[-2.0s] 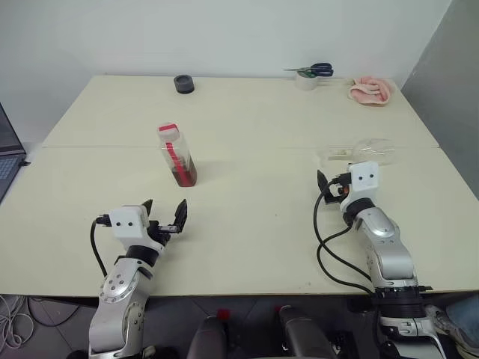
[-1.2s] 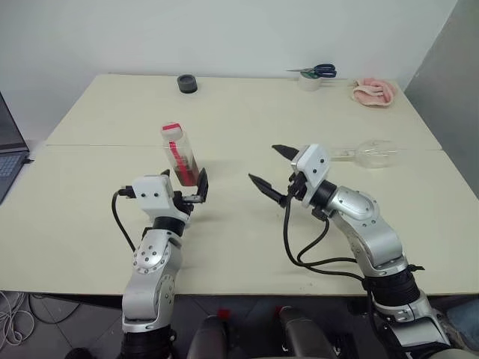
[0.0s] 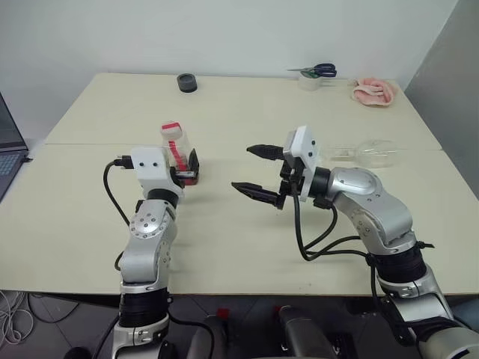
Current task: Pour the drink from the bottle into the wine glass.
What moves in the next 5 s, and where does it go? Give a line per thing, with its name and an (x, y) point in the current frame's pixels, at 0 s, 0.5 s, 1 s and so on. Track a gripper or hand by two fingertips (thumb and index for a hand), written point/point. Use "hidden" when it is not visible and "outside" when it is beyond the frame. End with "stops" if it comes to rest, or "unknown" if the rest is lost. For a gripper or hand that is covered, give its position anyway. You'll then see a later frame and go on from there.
clear bottle with red stripe: (180, 157) (180, 157) (180, 157) (183, 156) (222, 165) (241, 168) (250, 171) (254, 176) (251, 176) (258, 184) (264, 187)
white bottle cap with red stripe: (170, 130) (170, 130) (170, 130) (175, 129) (219, 135) (239, 140) (249, 143) (254, 147) (251, 147) (260, 155) (268, 159)
left gripper: (160, 150)/(194, 148) (164, 138)/(198, 136) (165, 137)/(198, 135) (171, 134)/(192, 133) (215, 139)/(235, 149) (233, 141)/(253, 159) (243, 143)/(264, 163) (248, 147)/(270, 164) (246, 147)/(267, 164) (257, 154)/(277, 172) (262, 158)/(280, 179)
right gripper: (231, 184)/(246, 149) (231, 184)/(246, 150) (230, 185)/(245, 151) (231, 185)/(246, 151) (219, 134)/(241, 103) (227, 146)/(251, 120) (235, 150)/(249, 131) (242, 153)/(246, 135) (232, 156)/(234, 132) (250, 153)/(269, 123) (255, 171)/(281, 144)

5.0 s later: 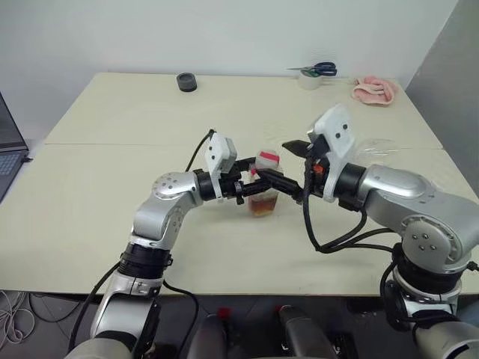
clear bottle with red stripe: (264, 187) (270, 187) (272, 191) (272, 192) (272, 192) (272, 189) (272, 187) (269, 183) (274, 186) (277, 187) (278, 186)
white bottle cap with red stripe: (268, 159) (274, 159) (276, 164) (276, 165) (275, 165) (276, 163) (276, 160) (271, 156) (276, 159) (279, 161) (281, 159)
left gripper: (262, 158)/(280, 179) (269, 159)/(287, 182) (271, 162)/(289, 186) (272, 163)/(291, 186) (272, 163)/(290, 186) (271, 161)/(290, 183) (271, 159)/(290, 180) (268, 156)/(287, 176) (272, 159)/(290, 181) (275, 160)/(294, 181) (276, 159)/(295, 181)
right gripper: (255, 171)/(281, 144) (259, 165)/(278, 151) (264, 172)/(276, 153) (270, 173)/(276, 149) (277, 164)/(294, 132) (271, 163)/(286, 139) (265, 163)/(279, 146) (261, 163)/(265, 146) (259, 176)/(260, 151) (265, 167)/(277, 132) (259, 166)/(274, 138)

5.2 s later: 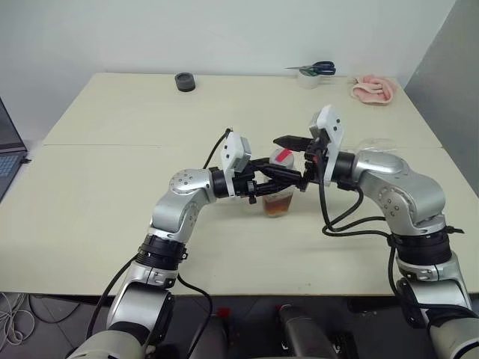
white bottle cap with red stripe: (282, 158) (284, 160) (283, 160) (283, 159) (282, 159) (281, 159) (281, 159) (281, 159) (282, 150) (311, 131) (388, 199)
right gripper: (256, 165)/(273, 141) (269, 168)/(283, 143) (265, 165)/(281, 138) (260, 161)/(277, 135) (259, 159)/(277, 134) (273, 164)/(289, 137) (271, 166)/(287, 141) (263, 167)/(279, 143) (268, 152)/(276, 139) (297, 132)/(308, 120) (377, 201)/(396, 194)

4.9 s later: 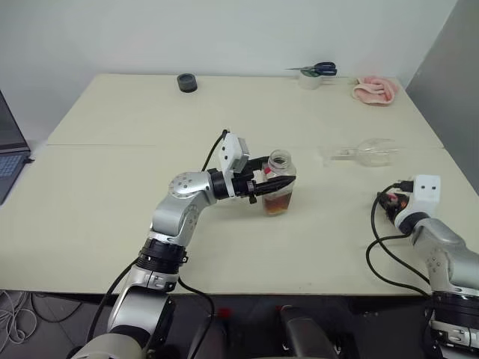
clear bottle with red stripe: (278, 183) (250, 165) (213, 146) (173, 140) (165, 151) (158, 159) stops
clear wine glass: (360, 153) (360, 153) (360, 153) (360, 153) (360, 153) (360, 153) (360, 153) (360, 153) (360, 153) (359, 152) (313, 147)
white VR controller: hidden hidden hidden hidden hidden hidden hidden hidden (17, 281) (25, 264) hidden
left gripper: (276, 157)/(296, 177) (244, 139)/(266, 154) (203, 120)/(226, 129) (157, 117)/(182, 120) (144, 134)/(173, 136) (139, 156)/(170, 159) (183, 197)/(207, 210) (209, 186)/(233, 204) (236, 174)/(258, 198) (240, 170)/(262, 193) (216, 173)/(239, 194)
right gripper: (379, 202)/(395, 197) (334, 191)/(352, 175) (280, 179)/(297, 151) (234, 165)/(252, 133) (223, 162)/(242, 134) (227, 159)/(248, 136) (296, 149)/(319, 145) (317, 142)/(337, 147) (339, 136)/(356, 149) (338, 144)/(354, 150) (301, 151)/(309, 153)
human hand: outside outside outside outside outside outside outside outside (0, 290)/(41, 284) (16, 265)/(48, 270) outside

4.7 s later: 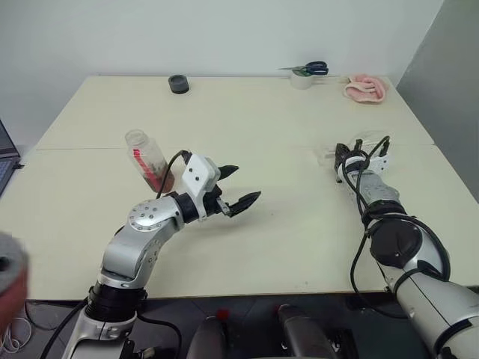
clear bottle with red stripe: (158, 159) (158, 159) (158, 159) (158, 159) (158, 159) (158, 159) (158, 159) (158, 159) (181, 133) (223, 94) (231, 102)
clear wine glass: (356, 150) (285, 145) (252, 153) (253, 160) stops
left gripper: (239, 168)/(261, 191) (200, 177)/(225, 196) (182, 182)/(208, 199) (169, 191)/(196, 204) (141, 200)/(172, 203) (136, 173)/(169, 177) (134, 153)/(168, 158) (139, 145)/(168, 148) (171, 119)/(195, 124) (226, 78)/(245, 95) (242, 87)/(249, 92)
right gripper: (338, 144)/(346, 148) (277, 156)/(285, 156) (248, 169)/(256, 167) (249, 184)/(265, 171) (293, 178)/(311, 152) (258, 160)/(268, 126) (240, 151)/(248, 114) (237, 148)/(247, 112) (274, 163)/(288, 130) (320, 184)/(339, 154) (317, 184)/(343, 155)

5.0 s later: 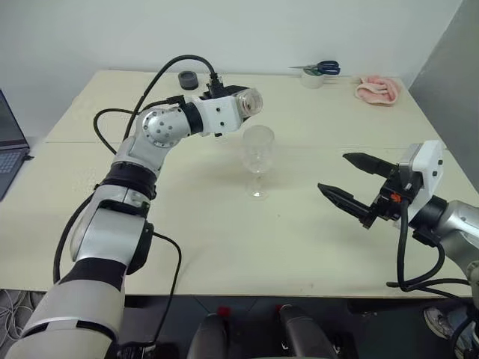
clear bottle with red stripe: (231, 102) (231, 100) (232, 97) (232, 95) (229, 91) (227, 86) (227, 80) (226, 81) (203, 84) (165, 127) (150, 155)
left gripper: (242, 87)/(249, 92) (240, 95)/(249, 91) (240, 100)/(250, 89) (241, 99)/(251, 87) (239, 97)/(250, 85) (239, 94)/(249, 81) (239, 89)/(250, 76) (239, 90)/(250, 76) (204, 79)/(223, 79) (154, 112)/(178, 115) (123, 138)/(153, 143)
right gripper: (317, 184)/(343, 155) (316, 179)/(341, 152) (314, 177)/(339, 150) (314, 176)/(338, 150) (312, 175)/(337, 149) (309, 174)/(333, 147) (307, 173)/(331, 146) (306, 173)/(330, 146) (288, 145)/(313, 112) (244, 146)/(262, 106) (227, 159)/(239, 118)

